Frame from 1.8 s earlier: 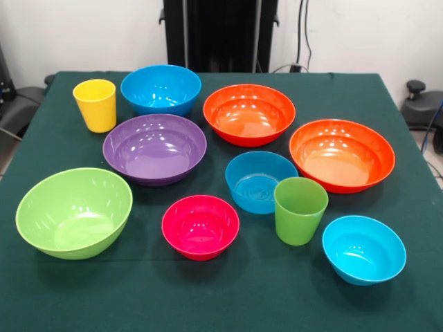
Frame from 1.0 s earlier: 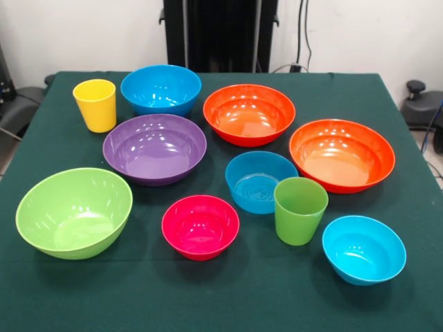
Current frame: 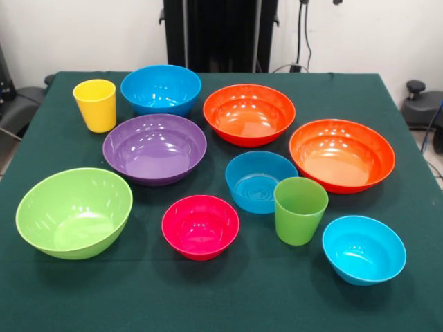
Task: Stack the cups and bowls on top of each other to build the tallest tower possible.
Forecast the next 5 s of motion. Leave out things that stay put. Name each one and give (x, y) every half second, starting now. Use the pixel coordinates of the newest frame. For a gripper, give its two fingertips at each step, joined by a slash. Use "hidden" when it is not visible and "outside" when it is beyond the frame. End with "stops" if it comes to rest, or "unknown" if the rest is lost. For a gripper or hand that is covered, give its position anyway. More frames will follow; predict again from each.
gripper: (337, 7)/(313, 7) (337, 27)/(313, 26) (324, 37)/(302, 36) (322, 47)/(300, 45) (315, 55)/(294, 53) (314, 64)/(293, 62) (312, 70)/(291, 67) (314, 73)/(291, 69) (324, 74)/(300, 69) (317, 86)/(293, 81) (310, 97)/(286, 90)

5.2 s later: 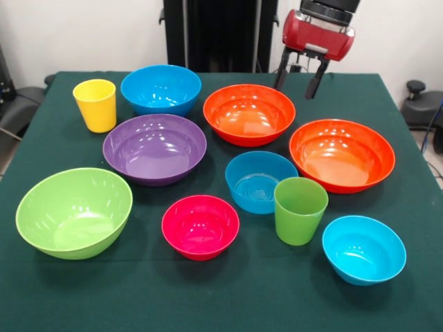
gripper: (309, 100)/(286, 93) (311, 103)/(287, 96) (313, 104)/(288, 97) (314, 104)/(289, 96) (314, 103)/(289, 96) (314, 103)/(289, 95) (310, 100)/(285, 93) (308, 102)/(283, 94) (305, 107)/(279, 99) (319, 116)/(290, 107) (327, 130)/(297, 121)

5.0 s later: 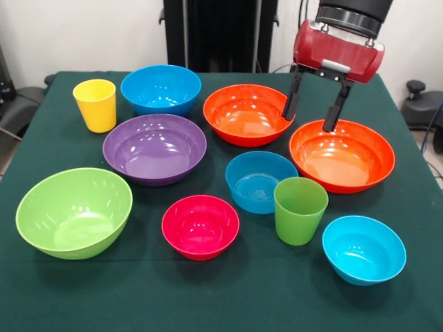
gripper: (327, 129)/(297, 121) (327, 139)/(297, 130) (328, 153)/(298, 143) (332, 161)/(301, 152) (329, 164)/(297, 153) (326, 164)/(294, 153) (325, 165)/(293, 154) (316, 166)/(284, 154) (292, 164)/(260, 153) (282, 156)/(250, 144) (284, 152)/(252, 140)

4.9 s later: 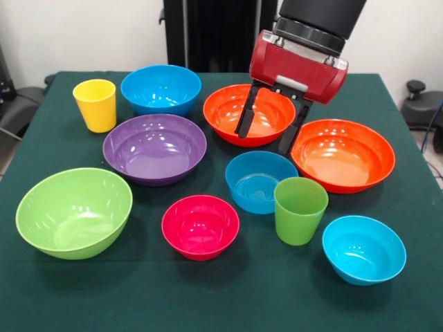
gripper: (283, 152)/(251, 140) (288, 154)/(255, 143) (284, 165)/(253, 153) (284, 184)/(254, 173) (293, 189)/(264, 178) (299, 187)/(270, 176) (300, 186)/(271, 174) (297, 192)/(269, 181) (291, 203)/(263, 192) (292, 203)/(265, 192) (301, 202)/(274, 191)

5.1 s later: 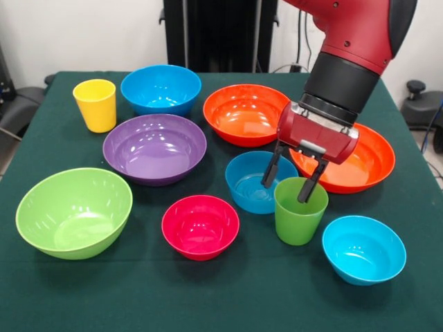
gripper: (302, 202)/(275, 191) (302, 206)/(275, 195) (302, 208)/(275, 197) (303, 209)/(276, 198) (304, 211)/(276, 200) (304, 211)/(276, 200) (303, 211)/(276, 200) (302, 211)/(275, 200) (299, 211)/(272, 200) stops

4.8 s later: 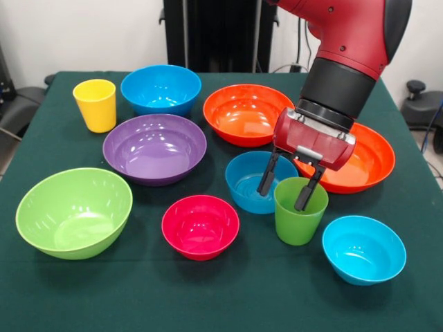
gripper: (299, 210)/(272, 199) (299, 209)/(271, 198) (301, 208)/(273, 196) (305, 205)/(276, 193) (297, 202)/(278, 195) (289, 196)/(289, 196) (289, 196)/(289, 196) (289, 195)/(289, 195) (296, 198)/(278, 191) (300, 200)/(271, 188) (299, 200)/(270, 188)

